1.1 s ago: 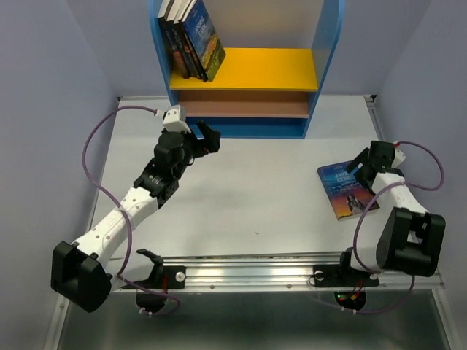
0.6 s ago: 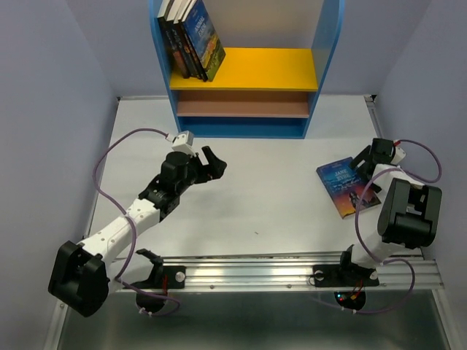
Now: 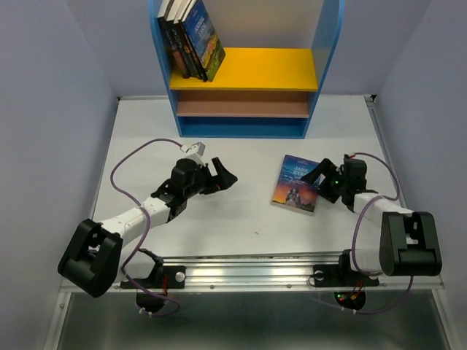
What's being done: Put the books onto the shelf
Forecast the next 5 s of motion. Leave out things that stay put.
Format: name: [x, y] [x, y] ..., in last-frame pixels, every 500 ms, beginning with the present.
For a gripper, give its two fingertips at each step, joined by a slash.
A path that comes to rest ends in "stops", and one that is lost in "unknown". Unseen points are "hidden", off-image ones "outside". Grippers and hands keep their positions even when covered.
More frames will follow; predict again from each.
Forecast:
Jane Eyre paperback book: [297, 184] [279, 182] [278, 182] [277, 181] [277, 181] [277, 181] [281, 183] [283, 176] [275, 164] [272, 157] [261, 119]
robot's left gripper: [219, 182]/[236, 178] [242, 180]/[257, 177] [258, 177]/[272, 179] [260, 177]/[261, 177] [260, 177]/[261, 177] [260, 177]/[261, 177] [263, 180]/[263, 180] [251, 168]/[263, 172] [252, 164]/[261, 174] [259, 167]/[261, 170] [243, 152]/[248, 156]
robot's right gripper: [302, 178]/[316, 191] [292, 177]/[307, 189] [286, 172]/[299, 183] [289, 171]/[297, 178] [288, 170]/[293, 176] [279, 172]/[287, 178] [281, 177]/[285, 180] [282, 172]/[286, 173] [274, 162]/[276, 162] [273, 158]/[275, 157] [312, 129]/[336, 136]

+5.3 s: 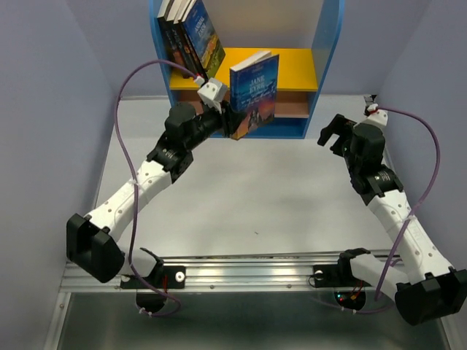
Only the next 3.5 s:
Jane Eyre paperback book: [254, 93] [240, 46] [226, 30] [216, 33] [211, 36] stops
robot's left gripper: [240, 107]/[246, 111] [232, 48]/[239, 49] [217, 47]/[224, 48] [208, 51]/[216, 50] [202, 52]/[215, 49] [190, 44]/[216, 36] [186, 80]/[216, 71] [171, 175]/[193, 163]
robot's right gripper: [325, 129]/[350, 139] [322, 132]/[348, 141] [321, 134]/[347, 142] [320, 135]/[346, 143] [320, 135]/[345, 143] [316, 136]/[341, 143] [314, 144]/[339, 151] [315, 164]/[338, 174]

